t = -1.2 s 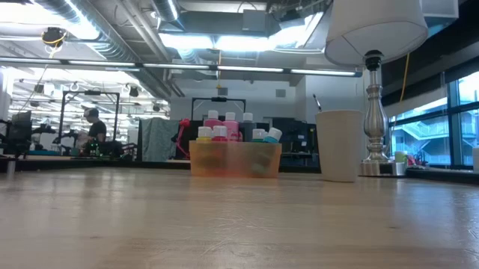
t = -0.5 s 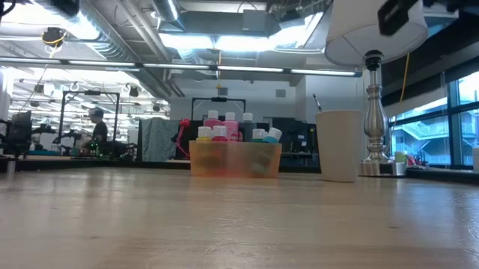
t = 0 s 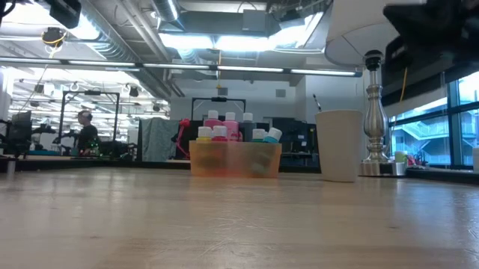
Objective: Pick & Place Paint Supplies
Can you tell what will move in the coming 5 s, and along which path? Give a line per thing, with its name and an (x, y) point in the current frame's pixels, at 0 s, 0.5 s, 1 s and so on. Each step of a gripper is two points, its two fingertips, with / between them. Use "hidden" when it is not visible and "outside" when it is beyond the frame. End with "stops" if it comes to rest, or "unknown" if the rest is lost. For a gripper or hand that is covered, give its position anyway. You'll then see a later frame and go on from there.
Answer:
robot's left gripper: outside outside outside outside outside (49, 11)/(49, 11) (48, 11)/(48, 10) (98, 39)/(98, 39) (104, 43)/(104, 43) stops
robot's right gripper: (384, 8)/(384, 8) (366, 41)/(365, 42) (366, 41)/(365, 42) (366, 41)/(365, 42) (366, 41)/(365, 41) (366, 41)/(365, 41) (366, 41)/(365, 42) (356, 51)/(355, 52) (354, 53)/(354, 54) (355, 52)/(355, 52) (364, 45)/(363, 46)

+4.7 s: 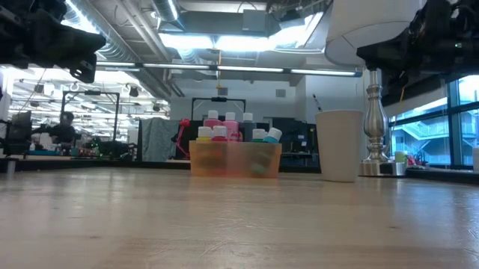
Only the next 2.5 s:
robot's right gripper: (355, 52)/(355, 52) (367, 41)/(367, 41) (362, 64)/(362, 65) (362, 73)/(362, 73) stops

